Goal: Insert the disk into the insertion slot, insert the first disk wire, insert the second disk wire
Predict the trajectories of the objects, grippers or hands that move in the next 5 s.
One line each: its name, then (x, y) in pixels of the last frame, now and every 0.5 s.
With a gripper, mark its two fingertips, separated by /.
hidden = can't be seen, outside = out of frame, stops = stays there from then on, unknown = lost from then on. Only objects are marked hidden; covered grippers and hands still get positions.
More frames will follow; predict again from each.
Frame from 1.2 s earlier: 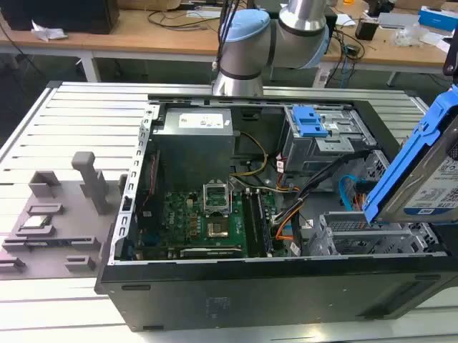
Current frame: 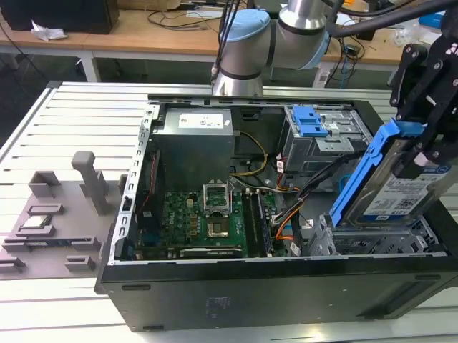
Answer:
hard disk in blue caddy: (398, 176) (393, 182) (388, 188) (383, 195) (378, 201) (373, 210) (367, 219) (362, 228) (356, 237) (353, 243) (353, 243)
black Robotiq gripper: (404, 174)/(401, 165) (399, 181)/(396, 172) (394, 187)/(391, 178) (388, 194)/(385, 184) (383, 200)/(380, 191) (381, 202)/(378, 193) (379, 203)/(376, 194) (377, 203)/(374, 194) (375, 204)/(372, 195) (376, 205)/(373, 196) (384, 207)/(379, 196)

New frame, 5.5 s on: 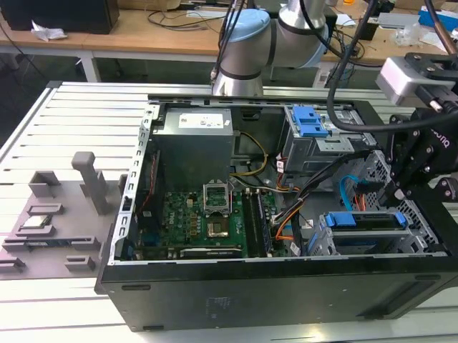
red and orange power cable with black connector: (363, 196) (363, 196) (363, 196) (363, 196) (363, 196) (363, 196) (363, 196) (364, 197) (366, 199) (367, 201) (369, 203)
black Robotiq gripper: (389, 204)/(384, 194) (381, 183)/(378, 174) (379, 175)/(374, 165) (379, 176)/(373, 162) (379, 181)/(374, 169) (379, 187)/(375, 176) (379, 192)/(376, 183) (380, 198)/(377, 189) (381, 203)/(378, 195) (383, 209)/(380, 201) (384, 215)/(381, 207)

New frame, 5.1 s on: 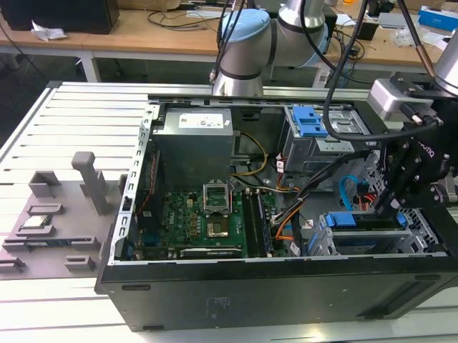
black Robotiq gripper: (384, 216)/(381, 209) (384, 217)/(381, 210) (384, 218)/(381, 211) (384, 219)/(381, 212) (396, 199)/(392, 191) (400, 188)/(396, 179) (401, 186)/(396, 177) (405, 189)/(393, 174) (388, 188)/(377, 172) (375, 190)/(365, 175) (367, 194)/(358, 179)

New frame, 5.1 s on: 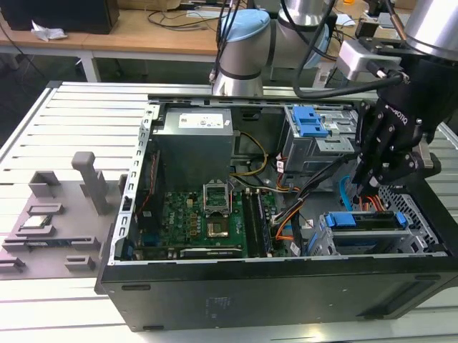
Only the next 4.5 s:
blue SATA data cable: (348, 189) (348, 189) (348, 190) (349, 192) (351, 194) (352, 196) stops
black Robotiq gripper: (366, 195)/(358, 180) (366, 195)/(358, 181) (365, 196)/(360, 186) (365, 202)/(361, 194) (367, 210)/(364, 202) (369, 214)/(366, 205) (371, 216)/(367, 207) (371, 217)/(367, 209) (372, 217)/(367, 208) (374, 217)/(368, 204)

